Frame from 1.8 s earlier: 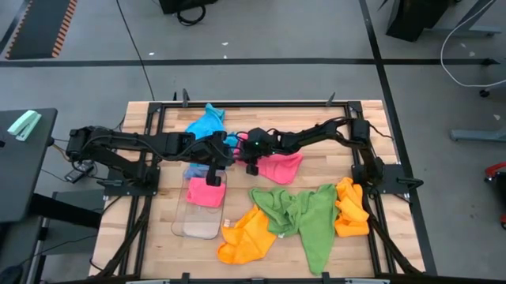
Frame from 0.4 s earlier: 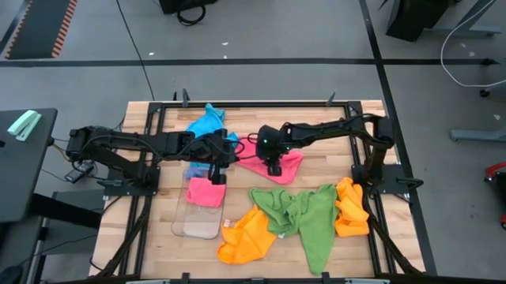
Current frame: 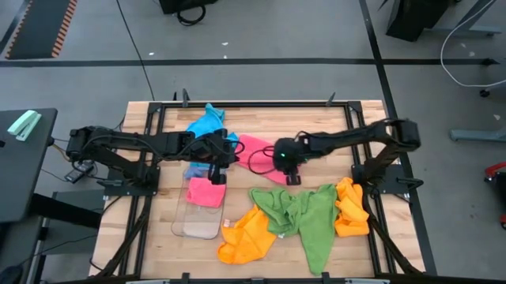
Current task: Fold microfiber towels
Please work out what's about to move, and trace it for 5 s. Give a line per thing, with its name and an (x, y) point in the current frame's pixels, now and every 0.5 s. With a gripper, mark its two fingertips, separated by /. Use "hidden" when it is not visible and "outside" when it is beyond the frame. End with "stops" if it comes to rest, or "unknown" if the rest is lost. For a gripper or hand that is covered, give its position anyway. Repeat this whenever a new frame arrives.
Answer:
robot's right gripper: (282, 172)/(281, 165) (296, 167)/(295, 161) (291, 165)/(290, 160) (293, 166)/(292, 163) (296, 165)/(291, 161) (292, 165)/(291, 163) (289, 167)/(288, 166) (289, 168)/(288, 165) (289, 170)/(287, 165) (287, 167)/(286, 166) (288, 165)/(287, 164)

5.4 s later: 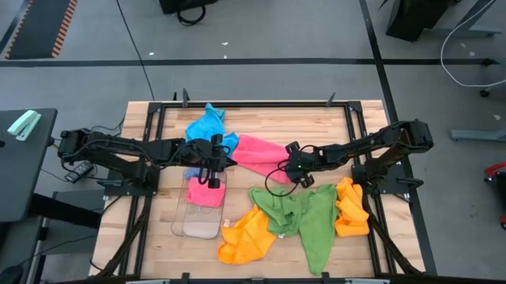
robot's left gripper: (237, 163)/(237, 164) (237, 166)/(237, 166) (237, 167)/(237, 167) (237, 167)/(237, 168) (237, 166)/(237, 168) (237, 167)/(237, 168) (236, 167)/(236, 168) (238, 157)/(238, 159) (237, 149)/(238, 150) (242, 145)/(243, 149) (245, 140)/(246, 144)
robot's right gripper: (288, 167)/(288, 165) (288, 167)/(288, 165) (287, 166)/(287, 165) (287, 168)/(287, 168) (287, 167)/(287, 167) (286, 181)/(286, 181) (293, 190)/(293, 183) (294, 173)/(295, 164) (289, 165)/(291, 156) (284, 162)/(286, 153) (283, 162)/(285, 152)

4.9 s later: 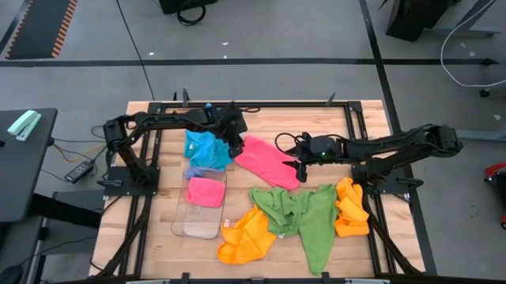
robot's left gripper: (244, 142)/(245, 146) (247, 138)/(248, 142) (250, 141)/(252, 144) (245, 138)/(248, 141) (245, 139)/(248, 142) (250, 142)/(252, 145) (252, 141)/(252, 142) (250, 135)/(250, 135) (246, 134)/(246, 136) (245, 132)/(247, 137) (251, 146)/(252, 150)

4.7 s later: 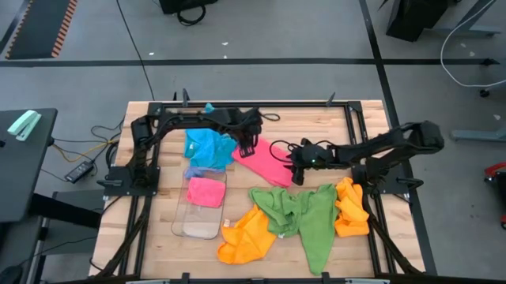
large pink microfiber towel: (265, 161) (266, 162) (267, 158) (269, 148) (272, 148) (279, 152) (285, 154) (285, 154) (285, 154) (285, 154) (281, 155)
robot's left gripper: (249, 138)/(250, 143) (251, 149)/(251, 153) (246, 159)/(246, 162) (246, 162)/(246, 165) (250, 163)/(249, 166) (249, 163)/(248, 167) (259, 160)/(258, 165) (259, 160)/(255, 166) (258, 157)/(250, 162) (260, 158)/(254, 161) (255, 161)/(254, 161)
robot's right gripper: (284, 166)/(286, 158) (288, 171)/(290, 162) (292, 168)/(295, 161) (298, 149)/(301, 142) (295, 158)/(297, 151) (303, 169)/(305, 161) (301, 162)/(303, 154) (298, 165)/(300, 157) stops

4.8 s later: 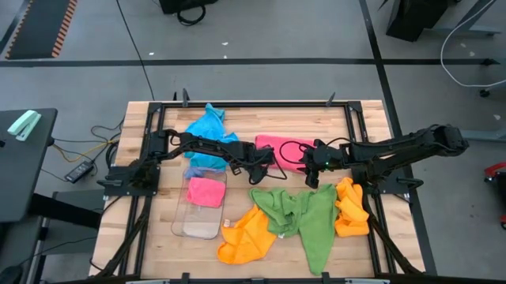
large pink microfiber towel: (285, 154) (275, 157) (266, 160) (264, 160) (261, 162) stops
clear plastic container: (200, 203) (195, 205) (191, 207) stops
small folded pink towel: (206, 192) (199, 194) (193, 196) stops
robot's left gripper: (259, 159)/(256, 161) (238, 164)/(238, 164) (232, 163)/(231, 163) (231, 161)/(230, 162) (223, 160)/(223, 160) (236, 167)/(235, 168) (246, 170)/(245, 171) (250, 176)/(250, 176) (254, 175)/(253, 175) (254, 174)/(252, 175) (255, 173)/(248, 177)

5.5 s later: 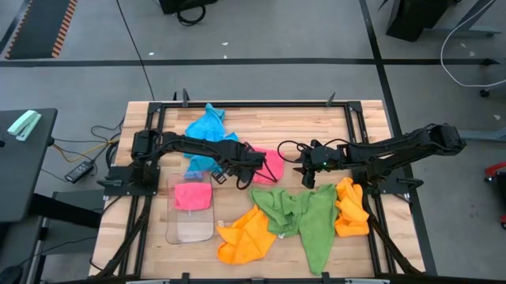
robot's left gripper: (237, 163)/(233, 167) (236, 155)/(230, 164) (238, 156)/(230, 167) (233, 155)/(227, 166) (233, 154)/(227, 165) (230, 155)/(225, 166) (237, 159)/(231, 168) (237, 160)/(233, 166) (236, 164)/(235, 166) (237, 164)/(237, 164) (243, 160)/(243, 160)

